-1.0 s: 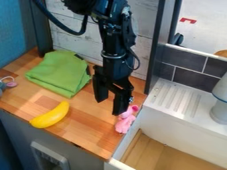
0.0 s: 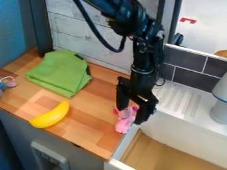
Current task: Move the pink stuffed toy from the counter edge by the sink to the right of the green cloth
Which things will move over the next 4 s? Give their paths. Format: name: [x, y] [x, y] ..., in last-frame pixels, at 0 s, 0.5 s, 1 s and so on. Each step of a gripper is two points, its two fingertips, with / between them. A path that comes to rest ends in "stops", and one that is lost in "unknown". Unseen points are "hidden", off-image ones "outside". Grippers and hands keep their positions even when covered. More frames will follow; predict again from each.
pink stuffed toy: [125, 120] [124, 121] [120, 117] [109, 100] [95, 82] [101, 84] [102, 90] [104, 94] [104, 94]
black robot gripper: [122, 109]/[139, 123] [118, 116]/[131, 128] [117, 114]/[125, 124] [107, 97]/[115, 106] [94, 79]/[100, 87] [100, 82]/[107, 90] [96, 83]/[105, 93] [84, 78]/[97, 92] [67, 86]/[78, 101]

